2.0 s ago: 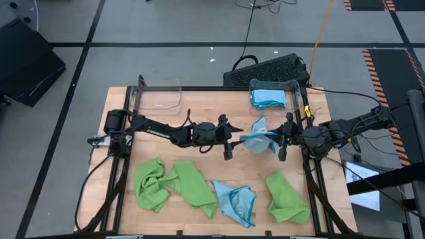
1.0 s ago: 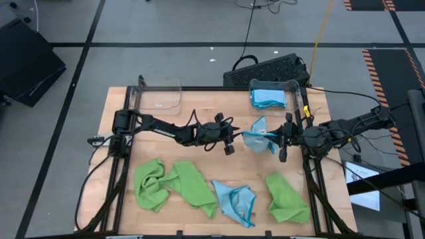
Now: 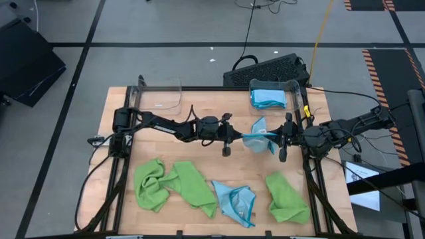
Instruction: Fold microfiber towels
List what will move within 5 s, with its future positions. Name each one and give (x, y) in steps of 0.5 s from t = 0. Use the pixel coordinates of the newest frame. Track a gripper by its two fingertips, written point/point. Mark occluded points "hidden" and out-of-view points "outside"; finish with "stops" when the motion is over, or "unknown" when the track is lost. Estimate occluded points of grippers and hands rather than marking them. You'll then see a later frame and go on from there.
light blue microfiber towel: (259, 137) (253, 135) (241, 158) (246, 159) (246, 159) (245, 155) (241, 136) (236, 118) (232, 115) (229, 122) (226, 129)
robot's left gripper: (244, 136)/(244, 137) (233, 134)/(233, 135) (237, 146)/(237, 151) (228, 152)/(229, 163) (238, 154)/(239, 163) (241, 157)/(241, 160) (229, 134)/(229, 135) (199, 88)/(199, 89) (190, 132)/(190, 133) (187, 158)/(187, 159) (192, 133)/(192, 133)
robot's right gripper: (263, 134)/(263, 134) (263, 128)/(263, 128) (261, 135)/(261, 135) (262, 133)/(262, 132) (262, 133)/(262, 133) (260, 134)/(261, 133) (261, 120)/(261, 120) (265, 96)/(265, 96) (251, 131)/(251, 131) (247, 147)/(247, 147) (253, 116)/(253, 115)

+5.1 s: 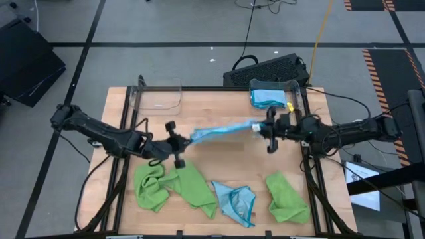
light blue microfiber towel: (225, 131) (221, 147) (219, 153) (219, 154) (218, 156) (218, 154) (218, 133) (215, 132) (216, 144) (209, 133) (209, 153)
robot's left gripper: (194, 141)/(194, 141) (187, 142)/(187, 142) (181, 167)/(181, 168) (183, 160)/(183, 160) (182, 176)/(182, 176) (188, 160)/(188, 160) (184, 112)/(184, 112) (181, 131)/(181, 132) (181, 136)/(181, 136) (180, 140)/(180, 140) (176, 135)/(176, 135)
robot's right gripper: (250, 125)/(250, 125) (248, 152)/(248, 152) (253, 166)/(253, 166) (244, 151)/(244, 151) (245, 165)/(245, 165) (244, 170)/(244, 170) (245, 111)/(245, 111) (238, 148)/(237, 148) (235, 121)/(235, 121) (226, 139)/(226, 139) (226, 142)/(226, 142)

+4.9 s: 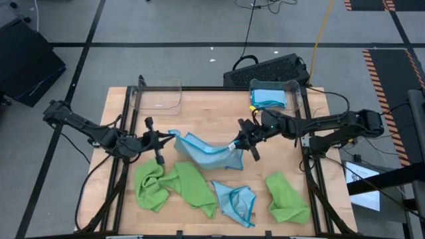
light blue microfiber towel: (209, 153) (206, 155) (203, 157) (201, 158) (202, 158) (202, 157) (204, 155) (206, 152) (209, 149) stops
robot's left gripper: (176, 135)/(176, 135) (171, 134)/(171, 134) (169, 136)/(169, 136) (167, 135)/(167, 135) (167, 135)/(167, 135) (169, 138)/(169, 138) stops
robot's right gripper: (227, 146)/(227, 146) (216, 154)/(216, 154) (225, 177)/(223, 168) (239, 171)/(243, 160) (236, 169)/(238, 162) (236, 153)/(236, 153) (240, 134)/(240, 134) (245, 132)/(249, 127) (250, 152)/(254, 145) (248, 150)/(252, 145) (245, 148)/(248, 144)

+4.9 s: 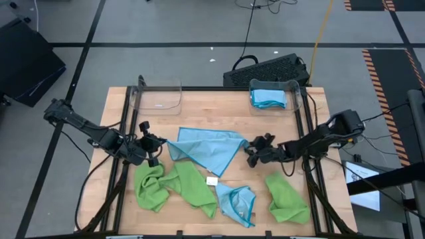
light blue microfiber towel: (209, 149) (211, 149) (210, 151) (211, 151) (212, 151) (213, 151) (213, 151) (214, 152) (215, 153) (218, 156) (221, 162)
robot's left gripper: (167, 140)/(167, 140) (172, 150)/(172, 150) (172, 163)/(172, 163) (177, 162)/(177, 163) (179, 157)/(179, 157) (181, 153)/(181, 154) (181, 154)/(181, 154) (181, 154)/(181, 154) (184, 154)/(184, 154) (193, 161)/(193, 161) (197, 182)/(197, 183)
robot's right gripper: (244, 150)/(249, 144) (252, 134)/(252, 134) (252, 128)/(253, 126) (253, 136)/(259, 131) (243, 157)/(244, 149) (224, 182)/(222, 174) (220, 180)/(218, 176) (218, 177)/(218, 177) (225, 173)/(225, 173) (244, 179)/(244, 179) (252, 193)/(252, 193)

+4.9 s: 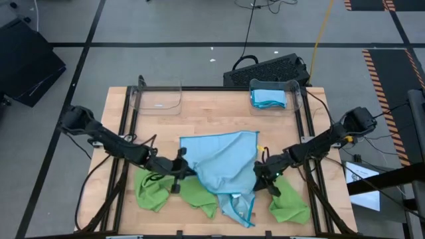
robot's left gripper: (198, 176)/(198, 176) (191, 184)/(191, 185) (188, 152)/(189, 152) (188, 140)/(188, 141) (188, 135)/(188, 135) (188, 135)/(189, 137) (189, 150)/(190, 156) (187, 165)/(188, 171) (183, 162)/(186, 170) (186, 160)/(189, 168) (185, 165)/(187, 172)
robot's right gripper: (253, 191)/(253, 191) (247, 186)/(247, 185) (250, 156)/(250, 156) (255, 146)/(255, 146) (255, 144)/(255, 144) (255, 143)/(256, 143) (253, 158)/(256, 152) (244, 162)/(245, 157) (241, 160)/(242, 157) stops

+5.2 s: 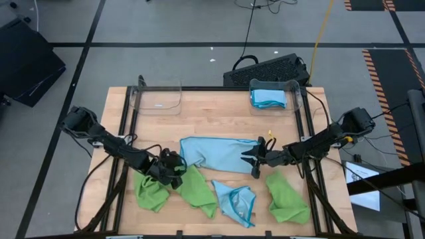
light blue microfiber towel: (220, 155) (220, 155) (220, 155) (220, 154) (221, 153) (223, 152) (224, 151) (226, 147) stops
robot's left gripper: (183, 164)/(186, 171) (187, 163)/(189, 168) (188, 166)/(188, 166) (178, 166)/(178, 166) (176, 160)/(177, 163) (190, 150)/(191, 154) (194, 147)/(194, 147) (193, 134)/(194, 134) (204, 135)/(204, 136) (219, 157)/(219, 158) (214, 141)/(214, 142)
robot's right gripper: (240, 158)/(241, 154) (240, 156)/(241, 153) (232, 154)/(233, 151) (237, 154)/(237, 154) (242, 152)/(242, 152) (237, 150)/(237, 150) (239, 149)/(239, 149) (248, 147)/(248, 147) (239, 145)/(239, 145) (252, 156)/(252, 156) (243, 168)/(243, 168)

